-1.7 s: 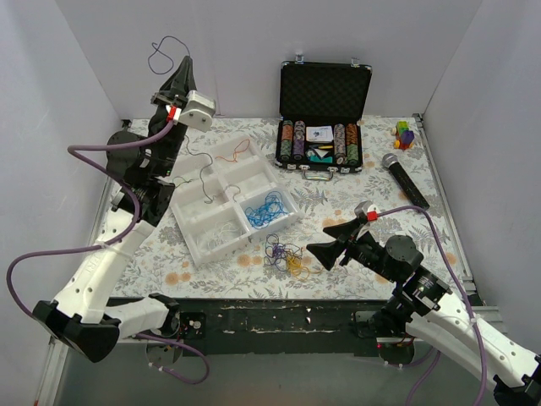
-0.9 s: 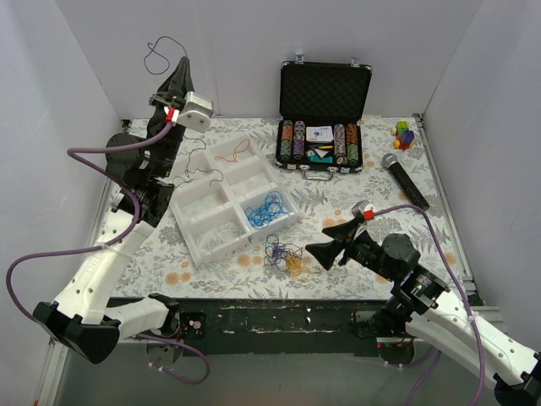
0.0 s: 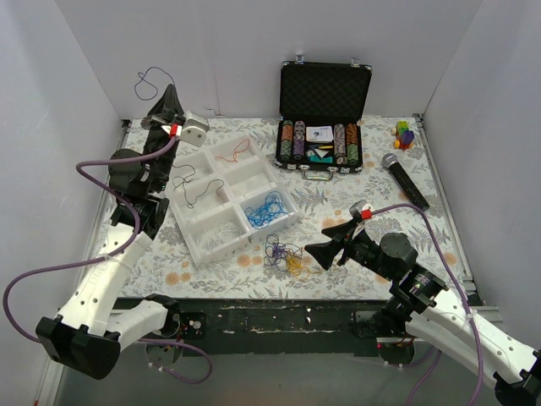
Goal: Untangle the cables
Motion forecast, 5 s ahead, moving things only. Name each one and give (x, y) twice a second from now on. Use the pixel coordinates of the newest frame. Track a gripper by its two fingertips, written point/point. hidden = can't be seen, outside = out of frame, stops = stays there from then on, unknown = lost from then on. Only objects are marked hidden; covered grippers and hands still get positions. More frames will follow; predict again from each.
thin black cable: (175, 148) (176, 153) (177, 159) (181, 164) (190, 167) (198, 171) (206, 178) (208, 190) (206, 198) stops
robot's left gripper: (170, 84)/(173, 86) (169, 92)/(171, 93) (161, 108)/(164, 109) (181, 107)/(183, 109) (208, 110)/(210, 111) (216, 99)/(218, 101) (217, 145)/(219, 147) (214, 171)/(216, 172) (211, 197)/(213, 198) (213, 191)/(215, 193) (214, 176)/(219, 183)

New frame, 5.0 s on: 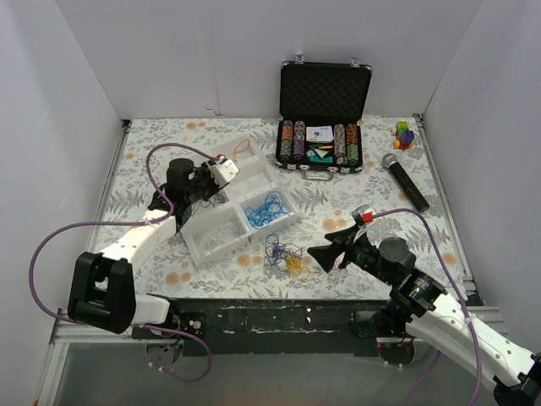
thin yellow cable: (297, 266) (297, 266) (297, 266) hidden hidden (297, 266) (297, 265) (308, 234) (306, 174) (272, 147) (254, 174)
robot's left gripper: (214, 172)/(220, 180) (243, 183)/(248, 198) (297, 255)/(292, 269) (317, 267)/(312, 277) (321, 269)/(318, 278) (316, 265)/(314, 274) (314, 273)/(314, 275) (319, 224)/(319, 227) (304, 178)/(305, 181) (268, 153)/(269, 155) (257, 166)/(258, 168)
robot's right gripper: (308, 248)/(324, 236) (309, 252)/(325, 241) (325, 244)/(345, 239) (330, 230)/(352, 225) (340, 223)/(364, 219) (342, 222)/(366, 218) (346, 219)/(370, 216) (347, 218)/(372, 215) (335, 220)/(360, 216) (329, 225)/(352, 221) (329, 223)/(352, 219)

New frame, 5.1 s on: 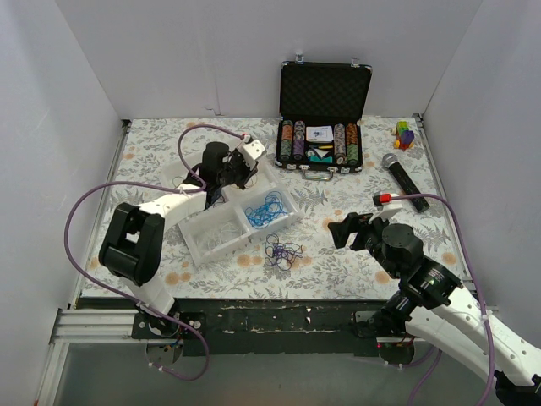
thin dark purple cable: (281, 252) (281, 252) (281, 252) (281, 253) (281, 255) (281, 257) (284, 253) (301, 219) (308, 212) (312, 205) (314, 198)
thin dark purple cable: (282, 255) (282, 255) (282, 255) (282, 256) (282, 257) (282, 260) (285, 256) (301, 224) (307, 216) (313, 210) (317, 205)
robot's left gripper: (256, 169)/(257, 171) (250, 169)/(257, 177) (283, 211)/(283, 225) (286, 252)/(284, 261) (291, 248)/(290, 253) (293, 245)/(292, 256) (298, 248)/(298, 250) (313, 209)/(313, 212) (318, 201)/(319, 204) (320, 196)/(321, 198) (313, 186)/(314, 189)
robot's right gripper: (329, 224)/(352, 219) (329, 224)/(352, 219) (323, 229)/(346, 225) (325, 232)/(348, 227) (327, 234)/(349, 229) (327, 234)/(350, 229) (329, 234)/(352, 229) (321, 235)/(342, 227) (308, 234)/(324, 223) (312, 220)/(312, 220) (326, 228)/(326, 228)

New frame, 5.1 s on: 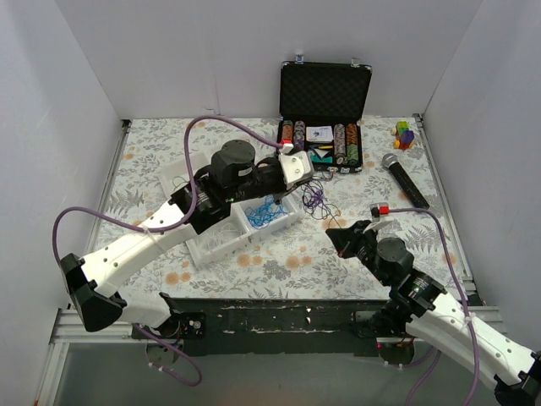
thin dark purple cable: (314, 196) (313, 179) (308, 230) (312, 234) (314, 236) (315, 236) (315, 234) (316, 229) (318, 223) (322, 211) (321, 206)
thin dark purple cable: (319, 204) (320, 189) (326, 245) (329, 244) (329, 244) (329, 243) (328, 242) (325, 241) (322, 239) (310, 236) (306, 237)
robot's left gripper: (310, 173)/(312, 176) (298, 122)/(300, 126) (287, 143)/(289, 147) (295, 227)/(295, 231) (306, 244)/(306, 248) (298, 230)/(300, 244) (305, 223)/(308, 232) (307, 234)/(307, 236) (314, 219)/(315, 221) (324, 201)/(325, 203) (316, 200)/(317, 202)
robot's right gripper: (329, 230)/(329, 230) (325, 219)/(325, 219) (324, 225)/(325, 225) (340, 219)/(342, 219) (345, 225)/(352, 224) (338, 227)/(349, 226) (337, 227)/(347, 227) (335, 229)/(345, 228) (327, 238)/(337, 237) (319, 246)/(328, 244) (321, 231)/(332, 226)

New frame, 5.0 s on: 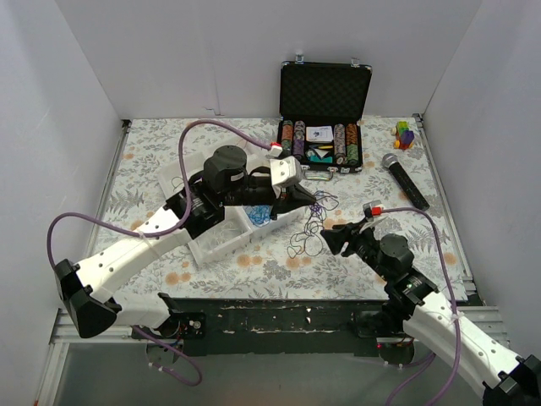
thin dark purple cable: (321, 206) (322, 203) (325, 200) (309, 169) (261, 132) (206, 183) (206, 191) (205, 197) stops
thin dark purple cable: (307, 238) (305, 234) (308, 238) (311, 247) (313, 251) (313, 251) (313, 251) (313, 251) (314, 251) stops
robot's left gripper: (316, 200)/(317, 202) (317, 196)/(317, 198) (321, 193)/(321, 196) (322, 173)/(322, 176) (230, 114)/(232, 115) (199, 163)/(201, 164) (203, 174)/(205, 176) (201, 182)/(211, 193) (280, 194)/(285, 225) (300, 229)/(296, 256) (302, 243)/(302, 246)
robot's right gripper: (321, 231)/(332, 226) (310, 230)/(318, 221) (309, 223)/(315, 216) (317, 222)/(317, 222) (320, 233)/(324, 230) (321, 231)/(326, 228) (322, 232)/(327, 229) (323, 230)/(330, 227) (332, 218)/(341, 215) (349, 207)/(359, 204) (352, 209)/(362, 206)

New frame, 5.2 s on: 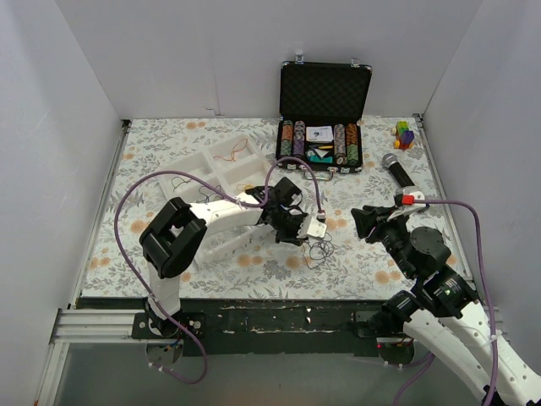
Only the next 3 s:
thin dark purple cable: (318, 249) (293, 184) (253, 158) (209, 186) (201, 196) (201, 202) (198, 205)
robot's left gripper: (301, 244)/(301, 246) (302, 169)/(302, 172) (233, 135)/(234, 137) (197, 165)/(198, 167) (187, 178)/(188, 179) (193, 188)/(203, 198) (181, 134)/(210, 153)
robot's right gripper: (352, 209)/(363, 206) (354, 207)/(365, 205) (351, 207)/(362, 205) (349, 209)/(360, 207) (349, 211)/(359, 209) (344, 215)/(355, 213) (334, 218)/(347, 215)

